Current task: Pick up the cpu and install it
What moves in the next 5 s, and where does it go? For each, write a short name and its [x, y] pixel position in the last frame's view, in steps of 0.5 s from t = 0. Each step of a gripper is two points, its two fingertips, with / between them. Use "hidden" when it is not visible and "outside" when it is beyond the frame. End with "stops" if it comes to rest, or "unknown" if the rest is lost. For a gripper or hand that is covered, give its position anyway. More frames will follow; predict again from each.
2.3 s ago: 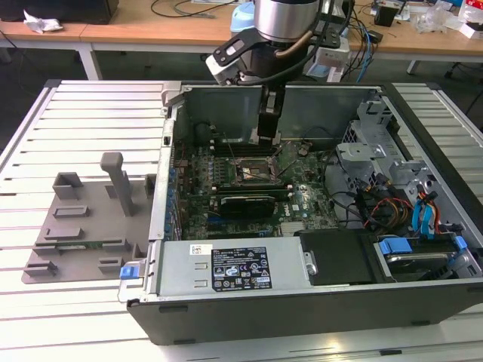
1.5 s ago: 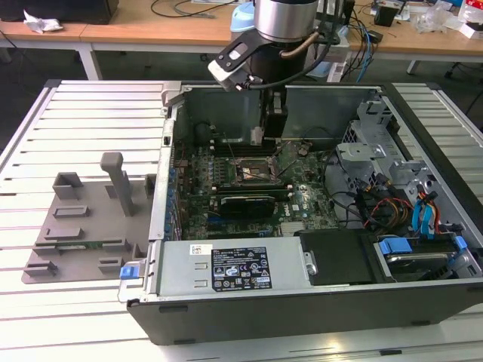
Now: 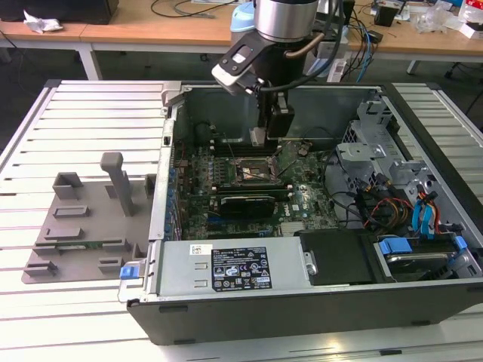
square silver CPU chip: [264, 137] [264, 137] [264, 137] [264, 137] [264, 137] [263, 138] [263, 140] [263, 141] [263, 143] stops

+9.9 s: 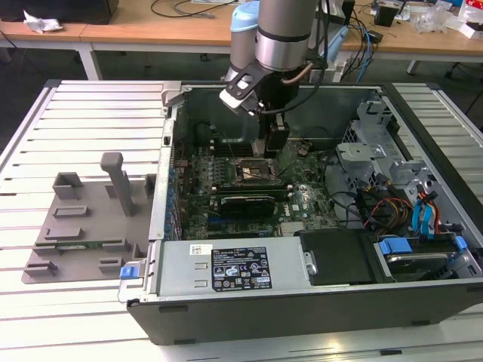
square silver CPU chip: [265, 148] [264, 149] [264, 150] [264, 151] [264, 152] [263, 152] [260, 155] [258, 160] [257, 165] [256, 167] [255, 169]
gripper: [268, 161]/[263, 145] [267, 161]/[263, 145] [267, 162]/[262, 146] [266, 163]/[262, 147] [266, 164]/[262, 148] [265, 163]/[261, 148] [262, 165]/[258, 150] [260, 171]/[256, 156] [258, 179]/[255, 163] stops

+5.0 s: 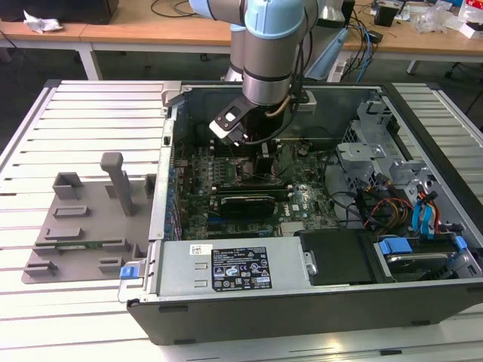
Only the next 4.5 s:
gripper: [257, 182]/[254, 166] [257, 181]/[254, 166] [257, 182]/[254, 165] [257, 183]/[254, 165] [258, 182]/[254, 164] [258, 180]/[254, 162] [258, 171]/[255, 159] [258, 151]/[258, 150] [259, 144]/[259, 143] [259, 144]/[259, 143]

